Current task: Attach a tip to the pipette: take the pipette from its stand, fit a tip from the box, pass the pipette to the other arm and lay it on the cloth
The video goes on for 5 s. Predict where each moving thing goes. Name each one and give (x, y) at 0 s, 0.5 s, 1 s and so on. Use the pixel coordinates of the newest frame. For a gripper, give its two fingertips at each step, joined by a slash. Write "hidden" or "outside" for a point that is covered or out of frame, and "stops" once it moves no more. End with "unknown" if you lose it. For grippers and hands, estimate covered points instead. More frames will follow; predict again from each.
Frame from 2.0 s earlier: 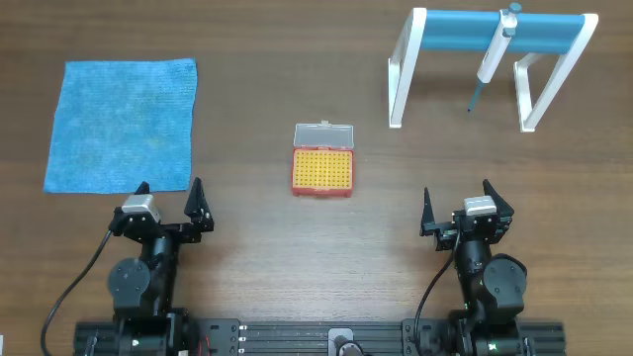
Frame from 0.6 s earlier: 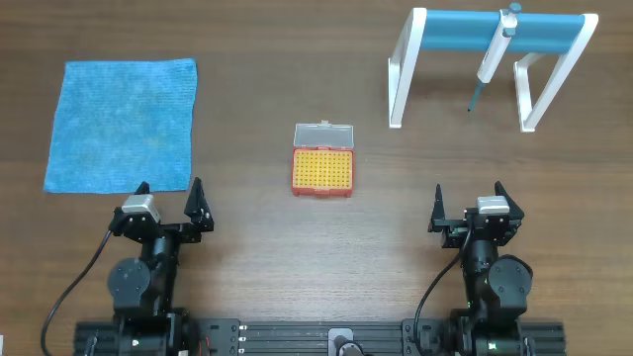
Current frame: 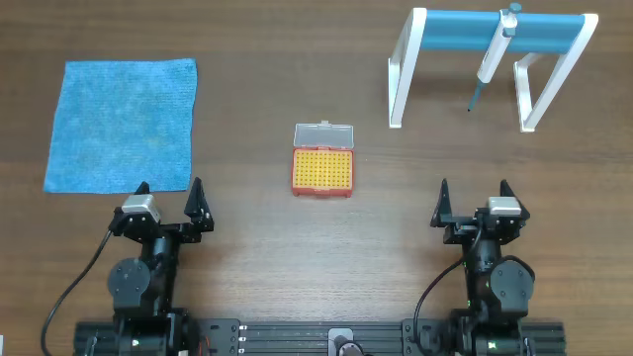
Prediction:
white and blue pipette: (496, 52) (496, 52) (496, 52) (496, 52) (488, 52) (486, 50) (490, 47) (484, 42) (369, 77) (321, 145) (326, 137)
robot's right gripper: (446, 180)/(499, 180) (451, 102)/(505, 103) (454, 59)/(504, 60) (450, 61)/(498, 61) (468, 61)/(479, 61) (471, 60)/(477, 60) (474, 59)/(480, 59) (463, 51)/(469, 50) (344, 96)/(349, 92) (310, 141)/(314, 136) (310, 139)/(313, 134)

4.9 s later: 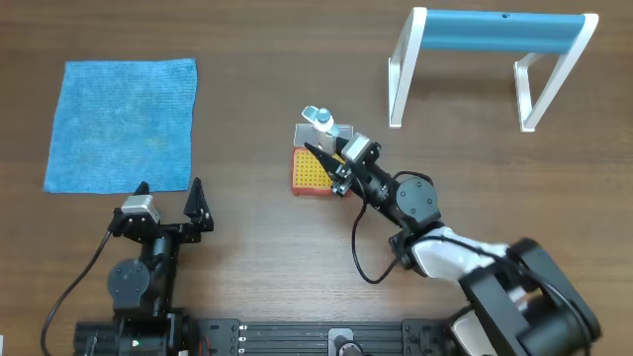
white and blue pipette: (325, 139) (328, 128) (326, 125) (323, 123) stops

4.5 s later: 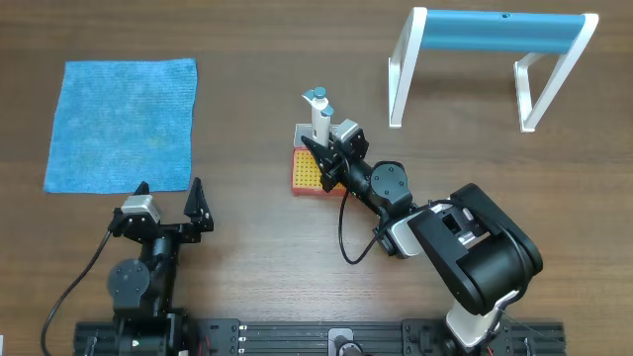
white and blue pipette: (319, 125) (319, 126) (319, 127) (318, 129) (317, 133) (319, 136) (321, 134) (313, 130) (282, 127) (252, 131) (237, 139)
robot's right gripper: (306, 135)/(310, 132) (307, 136)/(310, 133) (306, 137)/(310, 134) (305, 140)/(309, 137) (305, 142)/(308, 138) (306, 143)/(309, 140) (309, 141)/(313, 138) (304, 131)/(307, 128) (298, 111)/(302, 107) (239, 163)/(242, 157) (224, 154)/(226, 149)

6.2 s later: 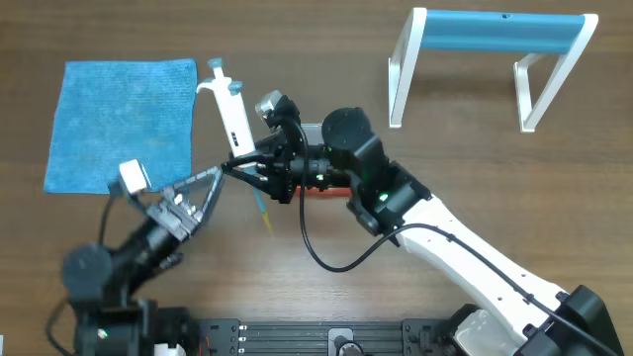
white and blue pipette: (238, 133) (246, 134) (251, 136) (247, 138) (239, 133) (191, 119) (139, 118) (87, 120) (91, 117) (110, 113) (122, 111)
yellow pipette tip: (268, 223) (279, 228) (286, 233) (281, 235) (276, 228) (247, 209) (198, 204) (136, 206) hidden hidden hidden
robot's left gripper: (223, 169)/(221, 164) (208, 114)/(206, 127) (260, 114)/(255, 124) (267, 115)/(266, 117) (265, 111)/(265, 112) (199, 91)/(198, 91) (183, 148)/(185, 141) (87, 114)/(96, 108) (55, 78)/(65, 76) (93, 83)/(102, 83) (130, 100)/(137, 101)
robot's right gripper: (227, 167)/(229, 164) (245, 179)/(246, 176) (236, 181)/(236, 178) (234, 175)/(235, 173) (231, 179)/(238, 163) (296, 131)/(310, 125) (340, 112)/(359, 107) (357, 103)/(383, 106) (355, 115)/(381, 119) (352, 114)/(378, 122) (341, 115)/(368, 122)

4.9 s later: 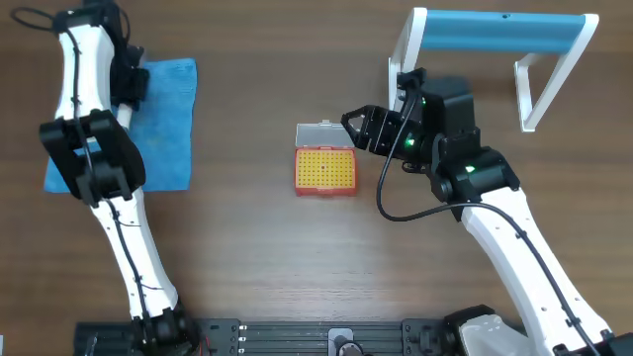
white and blue pipette: (125, 110) (111, 118) (118, 120) (124, 118) (132, 118) stops
robot's left gripper: (130, 99)/(138, 100) (115, 106)/(123, 106) (125, 102)/(132, 102) (119, 100)/(137, 99) (104, 100)/(148, 97) (74, 59)/(126, 47) (93, 67)/(164, 64) (78, 284)/(129, 269) (96, 308)/(141, 281) (137, 237)/(176, 214) (138, 237)/(177, 214)
robot's right gripper: (342, 118)/(369, 126) (339, 115)/(366, 122) (339, 115)/(366, 122) (339, 115)/(366, 122) (339, 115)/(366, 122) (340, 115)/(367, 121) (407, 154)/(448, 149) (450, 228)/(498, 216) (437, 221)/(482, 213) (466, 217)/(513, 222) (467, 218)/(513, 223)

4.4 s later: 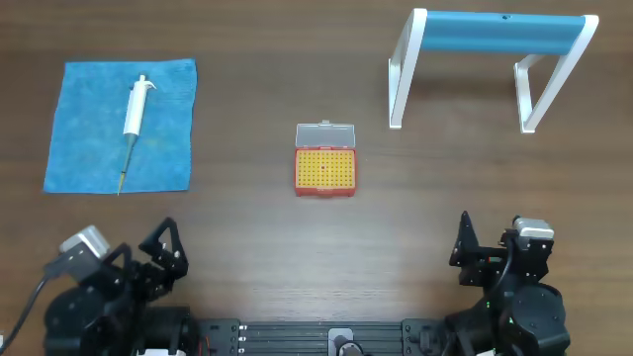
robot's left gripper: (132, 238)/(172, 215) (138, 237)/(177, 214) (145, 239)/(184, 215) (121, 222)/(163, 203) (147, 172)/(200, 173) (151, 177)/(203, 177) stops
robot's right gripper: (466, 214)/(512, 219) (467, 218)/(513, 223) (466, 218)/(513, 223) (466, 218)/(513, 223) (466, 218)/(513, 223) (466, 218)/(513, 223) (466, 218)/(513, 223) (467, 179)/(511, 186) (451, 182)/(492, 186) stops

